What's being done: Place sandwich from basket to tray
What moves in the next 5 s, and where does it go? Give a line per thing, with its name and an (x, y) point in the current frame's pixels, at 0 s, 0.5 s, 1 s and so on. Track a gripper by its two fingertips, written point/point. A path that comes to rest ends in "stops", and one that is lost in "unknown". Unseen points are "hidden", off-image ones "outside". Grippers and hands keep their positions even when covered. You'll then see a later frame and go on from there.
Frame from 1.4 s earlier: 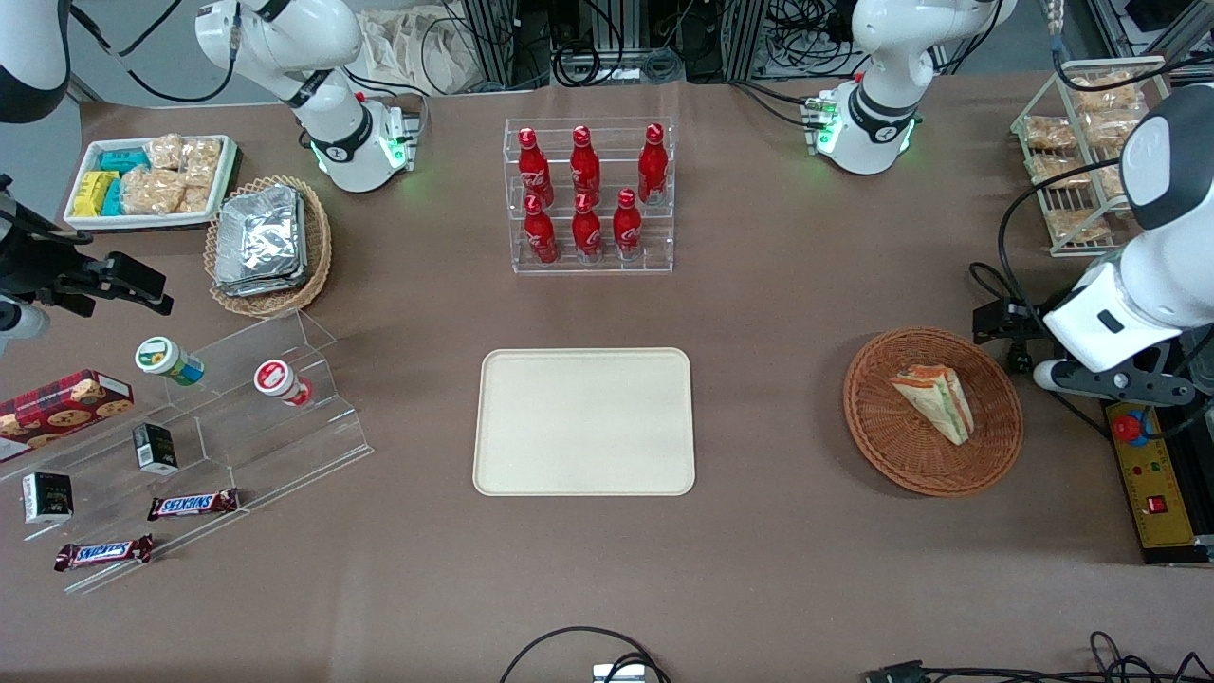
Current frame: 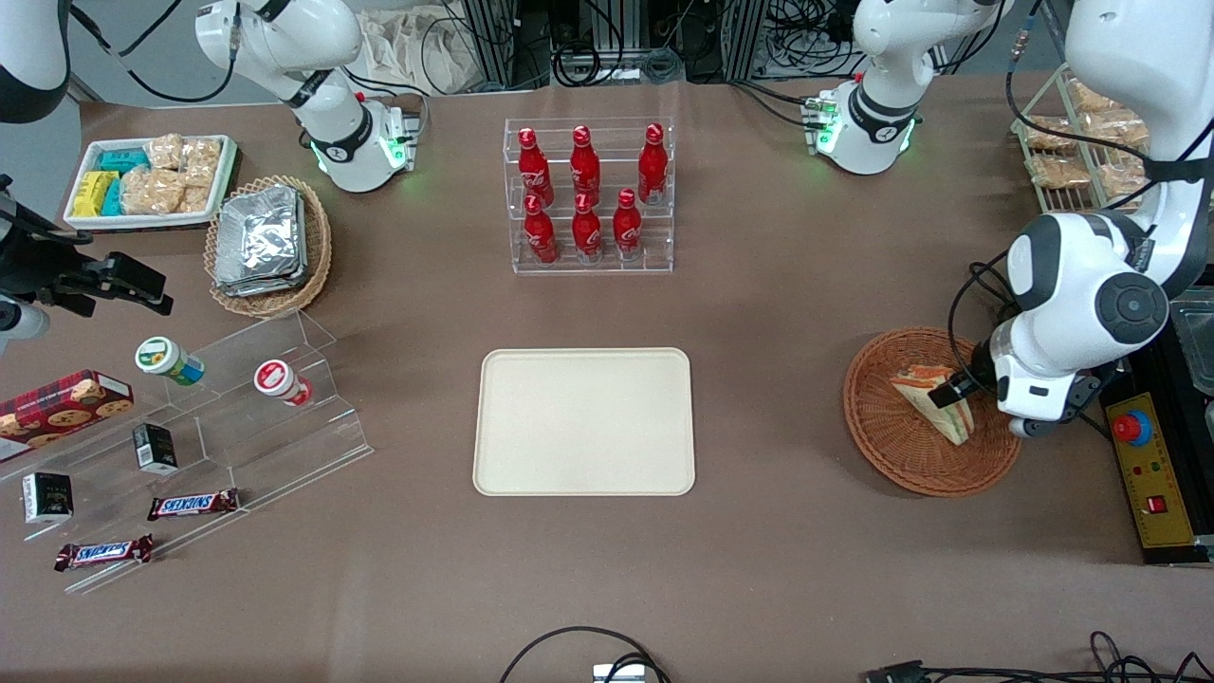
wrapped triangular sandwich: (935, 402) (935, 402) (935, 402) (935, 402) (939, 397) (930, 386) (769, 398) (674, 411) (662, 414) stops
gripper: (936, 396)/(978, 367) (946, 400)/(985, 369) (942, 402)/(978, 369) (928, 399)/(960, 368) (932, 390)/(946, 376) (932, 377)/(942, 370) (754, 357)/(763, 356) (656, 377)/(665, 376) (659, 396)/(668, 396) (644, 396)/(684, 395) (670, 341)/(729, 339)

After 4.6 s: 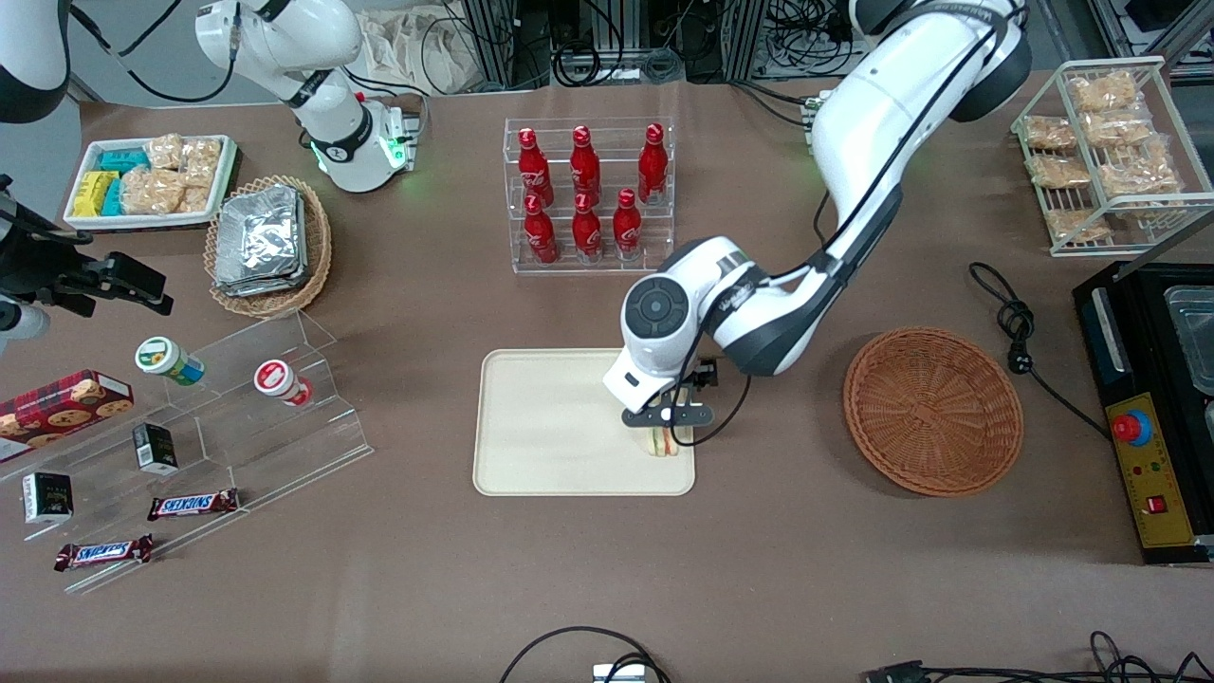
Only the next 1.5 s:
gripper: (646, 390)/(695, 388) (696, 323)/(756, 323) (825, 301)/(892, 304) (890, 308)/(960, 312)

